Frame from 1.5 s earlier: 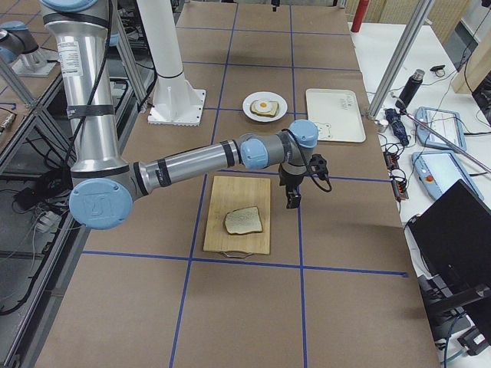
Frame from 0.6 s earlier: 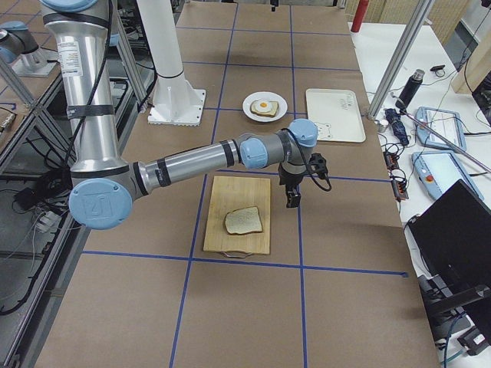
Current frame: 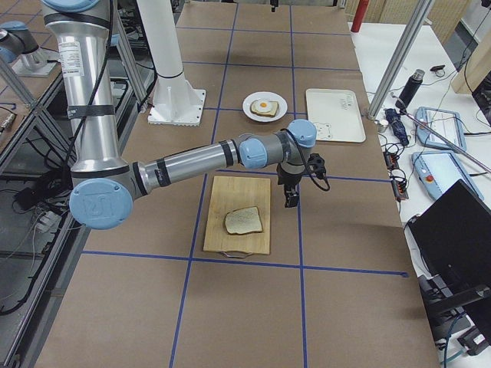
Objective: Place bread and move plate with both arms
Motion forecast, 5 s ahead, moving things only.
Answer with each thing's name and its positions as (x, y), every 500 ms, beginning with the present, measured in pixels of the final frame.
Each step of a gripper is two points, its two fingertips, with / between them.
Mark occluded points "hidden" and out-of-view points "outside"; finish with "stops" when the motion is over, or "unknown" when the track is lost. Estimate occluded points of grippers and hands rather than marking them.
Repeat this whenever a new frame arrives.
plain bread slice: (243, 221) (243, 221) (243, 221) (243, 221) (243, 221) (243, 221) (243, 221) (243, 221) (244, 220) (246, 214) (249, 204)
robot's right gripper: (281, 186)/(288, 206) (275, 187)/(282, 207) (263, 194)/(269, 215) (253, 212)/(258, 234) (256, 222)/(256, 245) (252, 219)/(253, 240) (249, 223)/(249, 237) (248, 229)/(248, 232) (248, 226)/(248, 228) (249, 223)/(249, 224) (250, 216)/(251, 216)

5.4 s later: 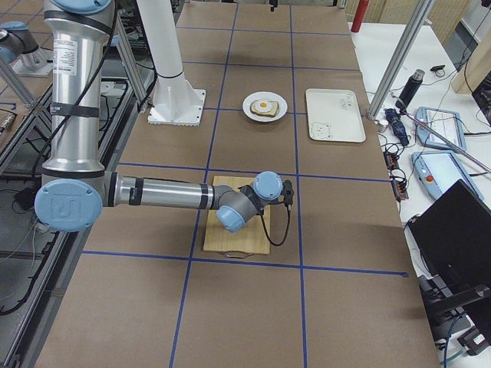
plain bread slice: (252, 196) (270, 166) hidden hidden (266, 100) (265, 103) stops
robot's left gripper: (273, 7)/(270, 11) (273, 7)/(270, 11) (273, 7)/(270, 11) (273, 7)/(270, 11) (273, 7)/(270, 11) (274, 7)/(270, 11) (274, 7)/(270, 11) (274, 6)/(270, 10) (274, 6)/(271, 10) (275, 7)/(273, 10) (271, 31)/(272, 34)
robot's right gripper: (257, 201)/(257, 201) (275, 169)/(275, 169) (282, 127)/(282, 128) (273, 97)/(273, 97) (263, 95)/(263, 95) (262, 99)/(262, 99) (263, 101)/(263, 101) (266, 104)/(266, 104) (267, 102)/(265, 110) (270, 102)/(267, 120) (284, 129)/(281, 149)

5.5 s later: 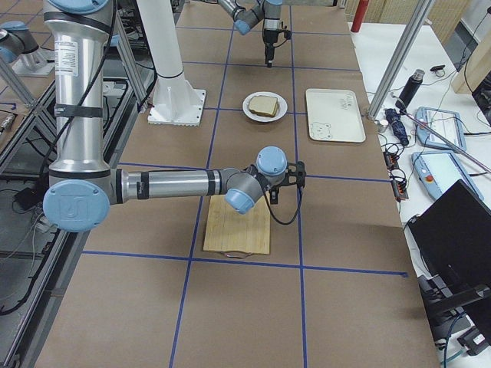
plain bread slice: (263, 105) (263, 105) (263, 105) (263, 105) (263, 105) (263, 105) (264, 105) (265, 106) (271, 104) (290, 96) (307, 93)
round white plate: (265, 107) (265, 107) (265, 107) (265, 107) (265, 107) (265, 107) (266, 107) (267, 107) (273, 105) (291, 98) (307, 95)
toast with fried egg: (264, 108) (264, 108) (264, 108) (264, 108) (264, 108) (264, 108) (265, 108) (266, 109) (272, 107) (291, 99) (307, 96)
robot's left gripper: (265, 66)/(267, 69) (264, 78)/(267, 80) (263, 83)/(266, 85) (261, 91)/(264, 92) (259, 94)/(261, 95) (258, 95)/(260, 96) (257, 98)/(259, 98) (257, 97)/(258, 97) (261, 93)/(261, 93) (271, 87)/(272, 86) (293, 87)/(293, 86)
robot's right gripper: (274, 177)/(275, 199) (270, 206)/(276, 229) (275, 215)/(283, 239) stops

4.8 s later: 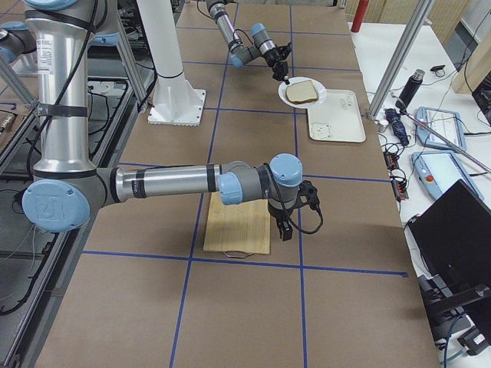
plain bread slice: (302, 90) (316, 96) (330, 102) (331, 105) stops
round white plate: (302, 93) (317, 98) (330, 104) (330, 106) stops
toast with fried egg: (302, 94) (317, 99) (330, 105) (331, 108) stops
robot's left gripper: (285, 86)/(286, 85) (303, 91)/(303, 90) (309, 100)/(310, 100) (311, 104)/(312, 104) (309, 104)/(315, 99) (300, 87)/(310, 78) (300, 57)/(307, 53) (301, 23)/(303, 29) (291, 3)/(288, 11) outside/(276, 4) outside/(269, 3)
robot's right gripper: (274, 213)/(283, 236) (273, 213)/(282, 237) (273, 214)/(281, 238) (272, 214)/(280, 238) (273, 214)/(280, 237) (275, 211)/(283, 234) (281, 202)/(288, 226) (285, 195)/(292, 219) (287, 198)/(292, 222) (286, 201)/(291, 224) (285, 203)/(289, 226)

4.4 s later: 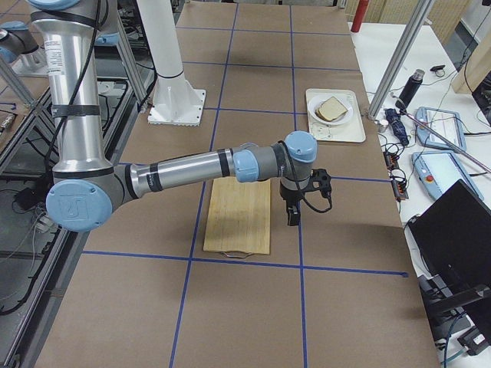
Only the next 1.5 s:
robot's left gripper: outside/(278, 4) outside/(270, 3) stops

